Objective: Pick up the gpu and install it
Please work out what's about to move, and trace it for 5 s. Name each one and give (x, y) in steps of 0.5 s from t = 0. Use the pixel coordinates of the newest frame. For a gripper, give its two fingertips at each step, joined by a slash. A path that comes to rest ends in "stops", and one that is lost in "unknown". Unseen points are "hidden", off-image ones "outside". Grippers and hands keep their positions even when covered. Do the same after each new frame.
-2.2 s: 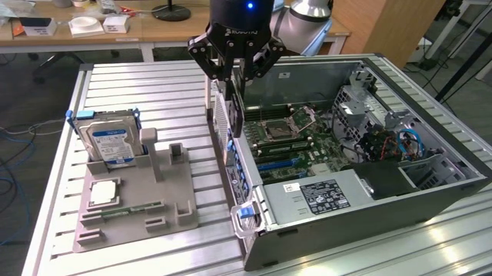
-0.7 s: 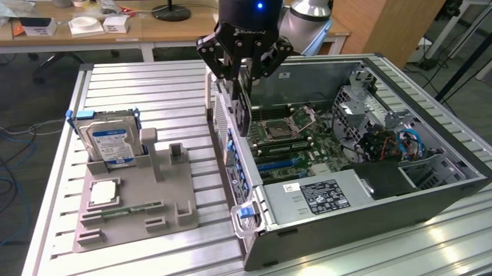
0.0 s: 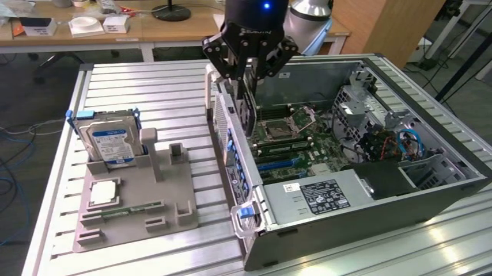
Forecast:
graphics card: (246, 99) (248, 98) (251, 98) (255, 97) (257, 97) (259, 96) (262, 96) (264, 95) (269, 95) (271, 95) (274, 94)
gripper: (247, 94)/(237, 95) (249, 94)/(240, 95) (252, 94)/(242, 94) (255, 94)/(246, 94) (257, 93)/(248, 94) (259, 93)/(250, 93) (262, 93)/(253, 93) (265, 93)/(256, 93) (269, 92)/(260, 93) (271, 92)/(262, 92) (273, 92)/(264, 92)

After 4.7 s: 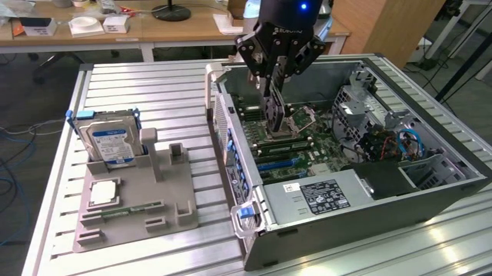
graphics card: (272, 94) (275, 94) (277, 93) (280, 93) (282, 93) (284, 93) (285, 92) (287, 92) (289, 91) (291, 91) (293, 90)
gripper: (272, 92)/(263, 92) (274, 92)/(265, 92) (277, 91)/(268, 92) (280, 91)/(272, 91) (281, 90)/(272, 91) (283, 90)/(274, 90) (285, 90)/(276, 90) (287, 89)/(278, 90) (289, 89)/(281, 89) (291, 89)/(282, 89) (293, 88)/(285, 89)

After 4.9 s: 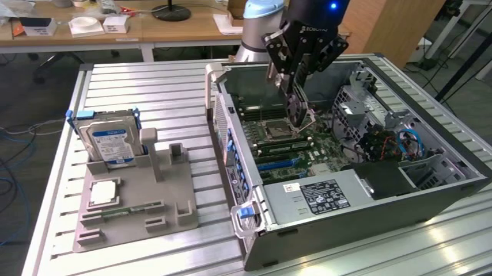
graphics card: (293, 90) (295, 90) (298, 90) (300, 89) (303, 89) (306, 89) (307, 88) (308, 88) (310, 88) (313, 87) (318, 87)
gripper: (293, 89)/(284, 89) (296, 88)/(287, 89) (298, 88)/(289, 88) (301, 88)/(293, 88) (305, 87)/(297, 88) (307, 87)/(298, 87) (308, 87)/(300, 87) (309, 87)/(301, 87) (310, 87)/(302, 87) (314, 86)/(306, 87) (320, 86)/(312, 86)

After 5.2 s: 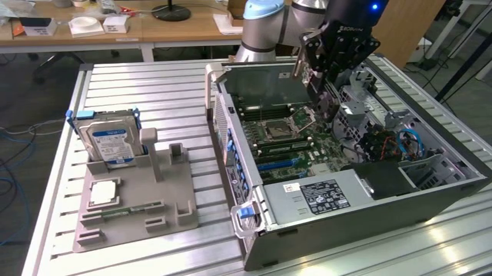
graphics card: (320, 87) (323, 86) (326, 86) (330, 86) (333, 85) stops
gripper: (323, 86)/(315, 86) (328, 85)/(320, 85) (331, 85)/(323, 85) (335, 84)/(328, 85) (338, 84)/(331, 84) stops

